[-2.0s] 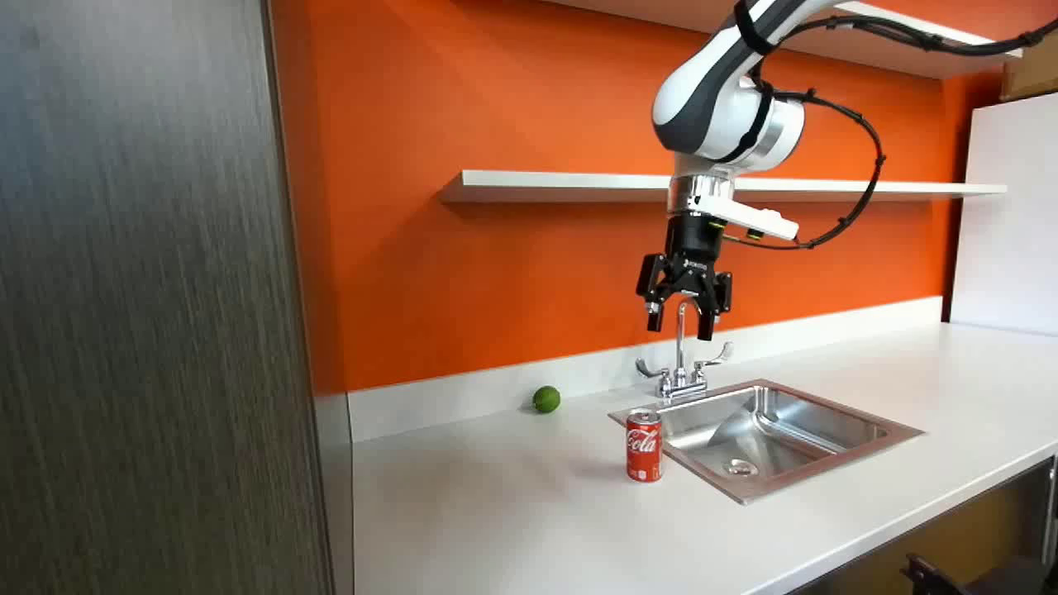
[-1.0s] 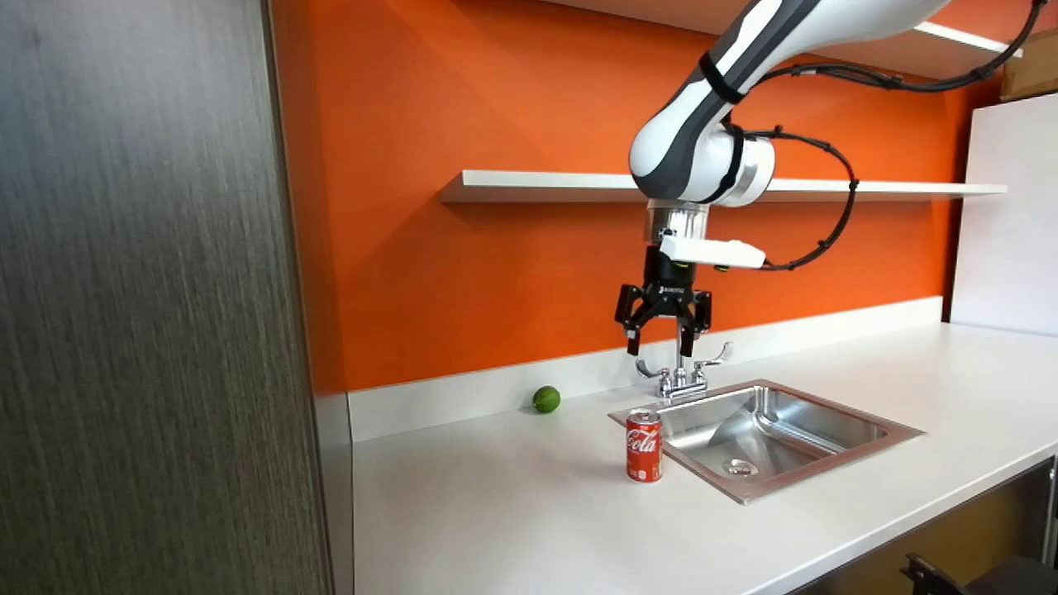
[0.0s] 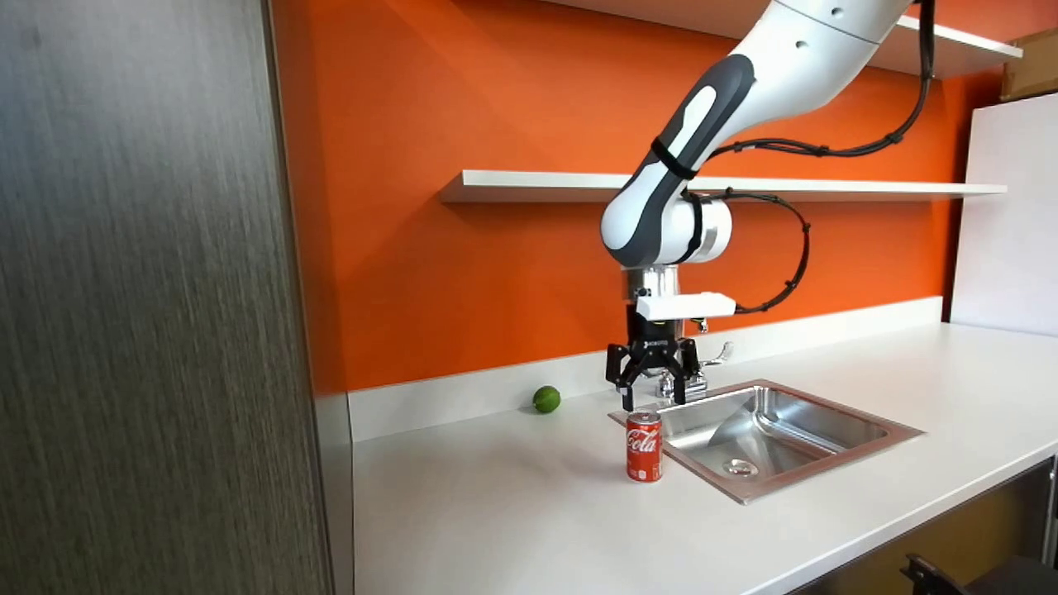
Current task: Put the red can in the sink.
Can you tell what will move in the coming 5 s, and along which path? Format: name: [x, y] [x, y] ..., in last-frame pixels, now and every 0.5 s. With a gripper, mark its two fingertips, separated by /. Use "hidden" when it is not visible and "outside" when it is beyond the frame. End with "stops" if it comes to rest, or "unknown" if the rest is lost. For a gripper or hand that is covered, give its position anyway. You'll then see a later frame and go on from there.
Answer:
red Coca-Cola can: [643, 446] [643, 446] [643, 446] [643, 446] [643, 446] [643, 446] [643, 446] [643, 446] [643, 436] [637, 396] [666, 382]
gripper: [678, 403]/[632, 411] [669, 418]/[625, 426] [666, 426]/[621, 434] [665, 430]/[621, 439] [665, 431]/[620, 439] [664, 432]/[618, 439] [665, 434]/[620, 440] [661, 440]/[630, 444] [660, 431]/[629, 434] [653, 393]/[623, 391] [682, 382]/[652, 377]

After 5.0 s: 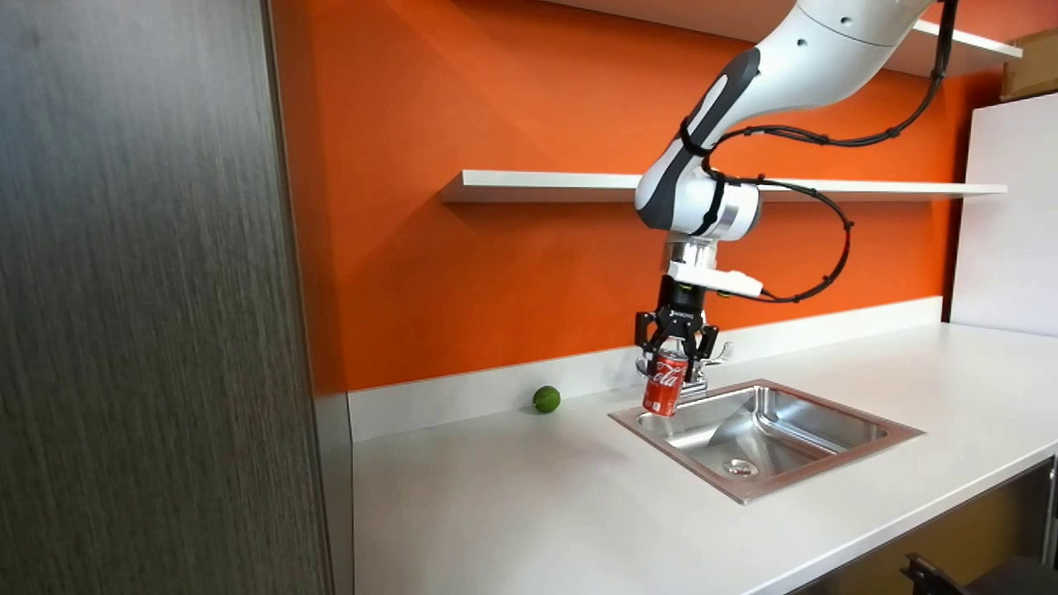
red Coca-Cola can: [666, 382] [717, 385] [740, 400] [747, 415] [743, 433] [738, 451] [734, 458] stops
gripper: [682, 382]/[652, 377] [735, 385]/[704, 379] [767, 401]/[734, 394] [766, 415]/[734, 410] [762, 433]/[730, 428] [756, 453]/[724, 450] [751, 465]/[721, 462] [752, 462]/[714, 458] [752, 451]/[708, 446] [749, 425]/[705, 421] [745, 408]/[704, 408]

